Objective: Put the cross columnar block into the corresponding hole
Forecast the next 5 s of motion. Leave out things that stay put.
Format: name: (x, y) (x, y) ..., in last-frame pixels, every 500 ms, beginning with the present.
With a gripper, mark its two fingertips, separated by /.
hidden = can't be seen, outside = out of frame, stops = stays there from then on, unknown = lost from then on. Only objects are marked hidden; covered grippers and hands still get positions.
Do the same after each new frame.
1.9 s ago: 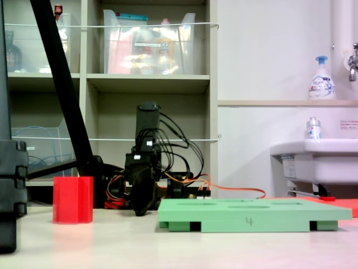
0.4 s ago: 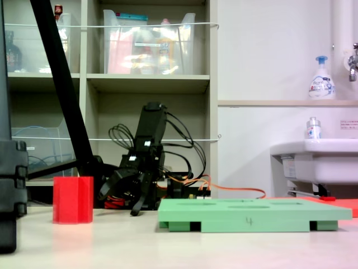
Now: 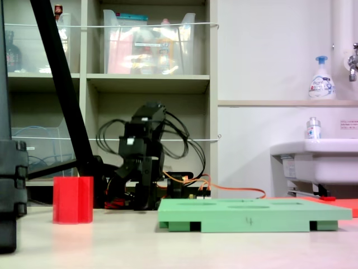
red cross-shaped block: (73, 200) (73, 200) (73, 200) (73, 200) (76, 199) (72, 194) (150, 169) (212, 161) (231, 170) (232, 178) (237, 181)
gripper: (131, 213)/(143, 211) (122, 153)/(139, 143) (112, 165)/(125, 165) (106, 178)/(115, 185) (104, 187)/(110, 196) (105, 180)/(109, 185) (135, 154)/(160, 149) (186, 156)/(223, 156) (202, 165)/(235, 167) (203, 171)/(237, 174) (211, 172)/(244, 175)

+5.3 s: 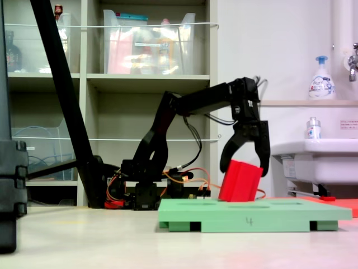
red cross-shaped block: (240, 183) (241, 182) (240, 187) (241, 187) (235, 194) stops
gripper: (215, 173)/(248, 175) (217, 174)/(250, 176) (217, 180)/(250, 183) (206, 173)/(254, 178) (196, 161)/(245, 165) (189, 147)/(242, 145) (145, 128)/(164, 103) (142, 182)/(147, 162) (145, 237)/(148, 214) (146, 240)/(149, 222) (146, 240)/(149, 222)

